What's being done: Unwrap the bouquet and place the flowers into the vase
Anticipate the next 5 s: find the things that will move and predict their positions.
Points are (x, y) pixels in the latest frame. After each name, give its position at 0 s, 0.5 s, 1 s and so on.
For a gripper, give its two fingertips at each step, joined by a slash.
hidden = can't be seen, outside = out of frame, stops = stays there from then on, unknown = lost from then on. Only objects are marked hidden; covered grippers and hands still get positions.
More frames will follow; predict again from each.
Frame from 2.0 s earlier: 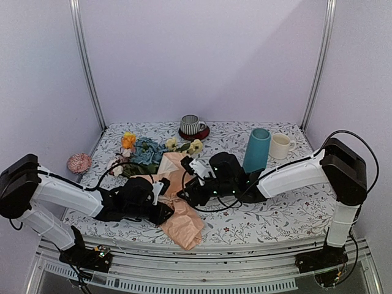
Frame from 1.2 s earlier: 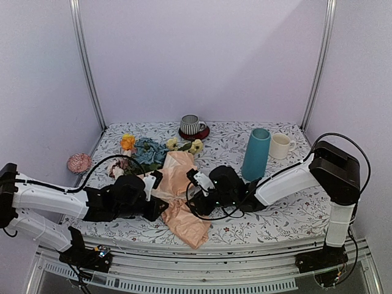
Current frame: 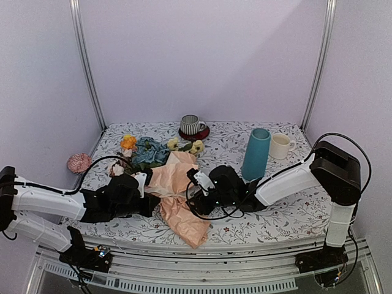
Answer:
robot's left gripper: (159, 199)/(159, 199) (151, 204)/(157, 205) (157, 201)/(162, 202) (165, 201)/(166, 202) (163, 197)/(163, 197) (160, 196)/(160, 196) (149, 200)/(149, 200) (151, 198)/(158, 200) (158, 198)/(160, 198) stops
robot's right gripper: (187, 203)/(195, 196) (188, 201)/(198, 192) (180, 186)/(192, 171) (174, 192)/(181, 181) (176, 194)/(180, 187) (179, 192)/(182, 187) (204, 185)/(207, 182) (181, 190)/(187, 180) (180, 196)/(183, 187) (174, 196)/(177, 187) (171, 197)/(173, 190)

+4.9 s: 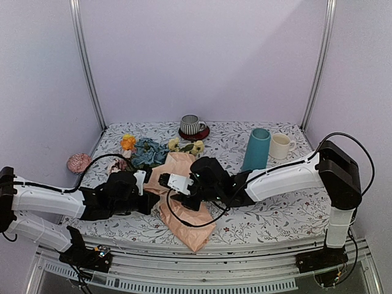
peach wrapping paper: (177, 197) (177, 197) (177, 197) (178, 197) (178, 197) (177, 197) (177, 197) (177, 197) (178, 194) (175, 188) (174, 184)
cream ribbon: (171, 196) (171, 196) (171, 196) (174, 194) (175, 194) (175, 194) (175, 194) (175, 194) (173, 192) (173, 189) (173, 187)
robot's left gripper: (158, 197)/(158, 197) (158, 197)/(158, 197) (157, 196)/(157, 196) (152, 197)/(152, 197) (148, 194)/(156, 196) (144, 193)/(154, 195) (139, 194)/(150, 196) (135, 191)/(150, 189) (140, 190)/(154, 186) (141, 178)/(153, 174) (134, 168)/(146, 165)
robot's right gripper: (171, 198)/(174, 190) (170, 199)/(172, 191) (171, 196)/(171, 195) (220, 174)/(221, 173) (206, 188)/(221, 174) (173, 173)/(189, 149) (158, 159)/(173, 135) (169, 163)/(185, 138) (179, 173)/(194, 148) (182, 176)/(197, 152) (178, 174)/(193, 148)

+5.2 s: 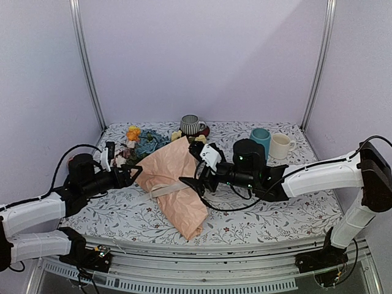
robot's left gripper: (131, 170)/(142, 169) (141, 181)/(151, 183) (143, 184)/(152, 186) (146, 185)/(155, 188) (148, 186)/(157, 188) (148, 185)/(157, 188) (149, 185)/(157, 187) (150, 185)/(159, 187) (150, 185)/(159, 188) (153, 186)/(162, 189) (158, 185)/(160, 185)
robot's right gripper: (180, 179)/(194, 153) (178, 180)/(190, 159) (178, 189)/(186, 174) (174, 186)/(178, 177) (176, 183)/(176, 182) (204, 168)/(205, 168) (218, 181)/(220, 179) (201, 173)/(206, 167) (178, 180)/(182, 172) (171, 190)/(176, 179) (178, 189)/(179, 187)

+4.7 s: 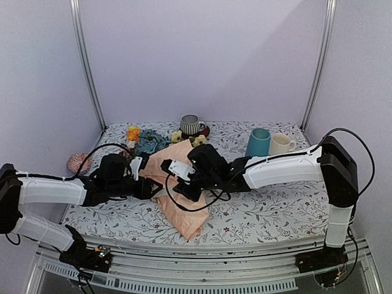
cream ribbon: (177, 188) (177, 188) (181, 189) (189, 192) (191, 193) (190, 193) (190, 195) (191, 215) (194, 226) stops
robot's left gripper: (154, 185)/(162, 187) (158, 185)/(158, 185) (153, 185)/(153, 185) (152, 185)/(152, 185) (151, 184)/(151, 184) (151, 184)/(151, 184) (150, 182)/(154, 183) (150, 182)/(159, 184) (145, 179)/(159, 182) (142, 191)/(158, 191) (130, 177)/(146, 175)
robot's right gripper: (174, 190)/(178, 182) (183, 186)/(183, 184) (213, 175)/(215, 174) (228, 184)/(235, 181) (204, 179)/(216, 167) (180, 191)/(188, 178) (189, 192)/(195, 183) (187, 222)/(190, 213) (199, 201)/(205, 190) (198, 192)/(208, 185) (167, 213)/(172, 204)

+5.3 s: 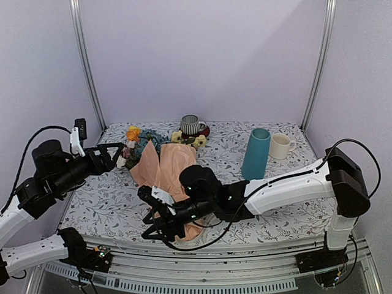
peach wrapping paper: (171, 185) (170, 184) (170, 184) (168, 186) (159, 196) (152, 204) stops
cream ribbon: (197, 226) (197, 226) (197, 226) (197, 226) (201, 228) (205, 229) (208, 228) stops
robot's left gripper: (108, 149)/(124, 146) (114, 158)/(132, 157) (110, 156)/(128, 154) (110, 156)/(128, 155) (110, 157)/(128, 156) (113, 160)/(132, 158) (124, 176)/(139, 171) (136, 185)/(151, 182) (143, 186)/(156, 184) (158, 176)/(158, 176) (185, 158)/(185, 158)
robot's right gripper: (144, 235)/(145, 221) (165, 212)/(173, 197) (190, 184)/(203, 177) (180, 197)/(188, 192) (136, 228)/(141, 219) (142, 249)/(145, 237) (147, 226)/(154, 211) (174, 193)/(186, 183) (180, 193)/(192, 184) (184, 191)/(197, 182) (198, 182)/(211, 174)

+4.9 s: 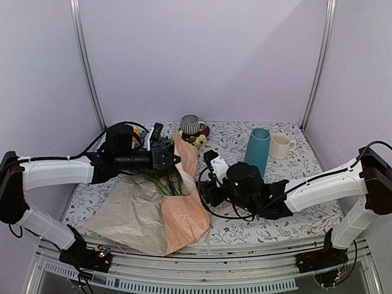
peach wrapping paper: (154, 204) (156, 202) (156, 202) (156, 202) (158, 202) (162, 202) (163, 203) (164, 205) stops
robot's left gripper: (180, 160)/(180, 160) (202, 160)/(207, 158) (166, 141)/(176, 141) (146, 176)/(160, 178) (145, 193)/(159, 194) (141, 197)/(157, 197) (146, 191)/(155, 191) (152, 195)/(152, 195) (143, 203)/(143, 203) (142, 192)/(142, 192) (150, 192)/(150, 192)
robot's right gripper: (196, 183)/(209, 175) (207, 176)/(223, 169) (197, 176)/(213, 165) (181, 156)/(207, 146) (196, 160)/(222, 155) (219, 166)/(243, 165) (205, 154)/(221, 149) (169, 171)/(169, 171) (217, 180)/(218, 180) (221, 171)/(222, 171) (182, 163)/(184, 162)

